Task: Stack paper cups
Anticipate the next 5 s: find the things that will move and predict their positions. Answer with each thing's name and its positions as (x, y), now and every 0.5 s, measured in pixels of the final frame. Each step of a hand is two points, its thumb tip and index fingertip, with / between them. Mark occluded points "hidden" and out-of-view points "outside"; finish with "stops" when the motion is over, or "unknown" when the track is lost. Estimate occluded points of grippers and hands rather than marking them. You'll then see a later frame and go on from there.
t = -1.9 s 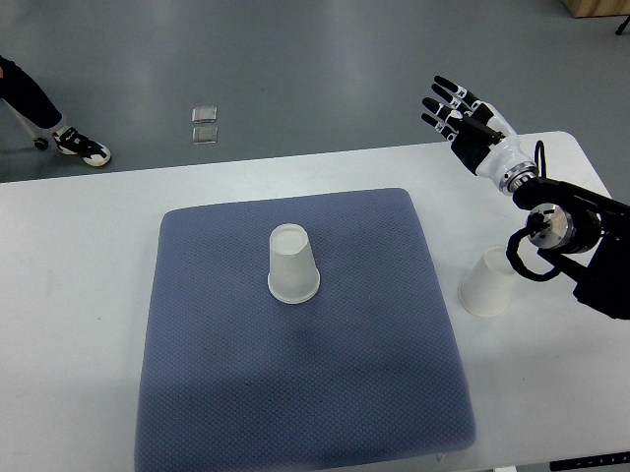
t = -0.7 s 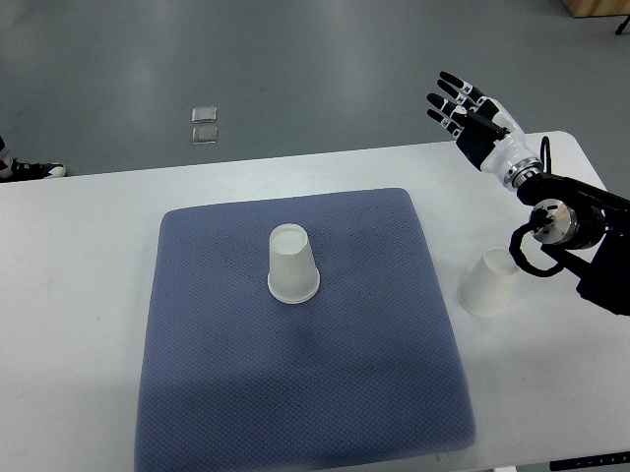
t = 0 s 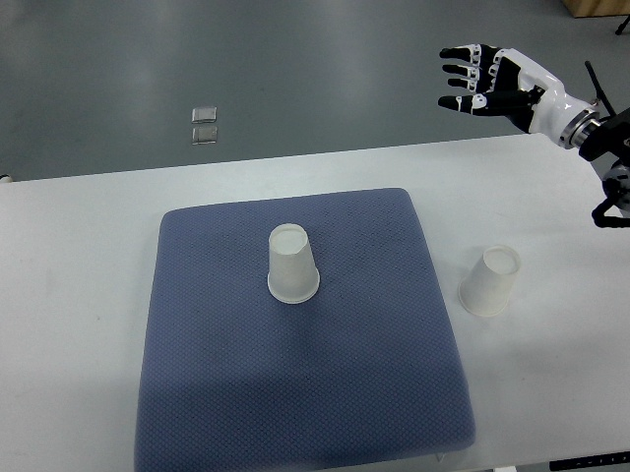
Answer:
white paper cup: (489, 282) (489, 282) (489, 282) (489, 282) (489, 282) (489, 282) (489, 282) (489, 282) (488, 278) (485, 275) (484, 253)
black and white robot hand: (439, 101)/(440, 54) (495, 212)/(457, 167) (527, 261)/(482, 230) (519, 277)/(475, 248) (513, 287)/(469, 258) (508, 292)/(465, 263) (503, 299)/(462, 269) (498, 302)/(458, 272) (495, 296)/(459, 271) (489, 292)/(458, 269) (487, 269)/(458, 248)

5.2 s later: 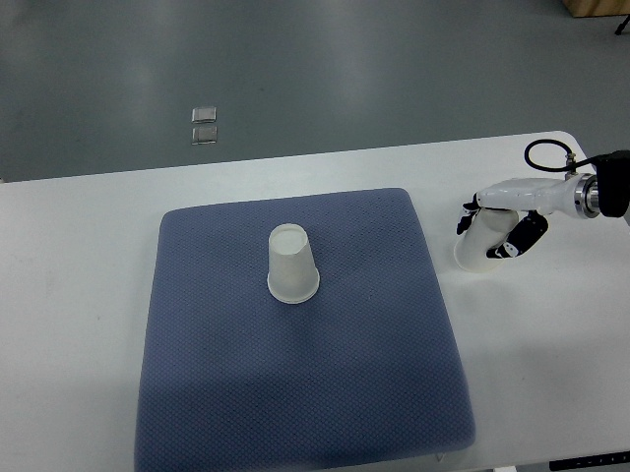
white paper cup: (484, 238) (435, 193) (348, 201) (291, 209) (288, 220) (292, 239) (292, 259) stops
black and white robot hand: (487, 255)/(459, 233) (441, 208)/(407, 191) (355, 218)/(315, 205) (297, 226)/(257, 216) (293, 237)/(254, 226) (299, 248)/(258, 236) (303, 250)/(256, 236) (297, 217)/(251, 191) (297, 157)/(260, 114) (367, 125)/(343, 87) (436, 94)/(424, 60)

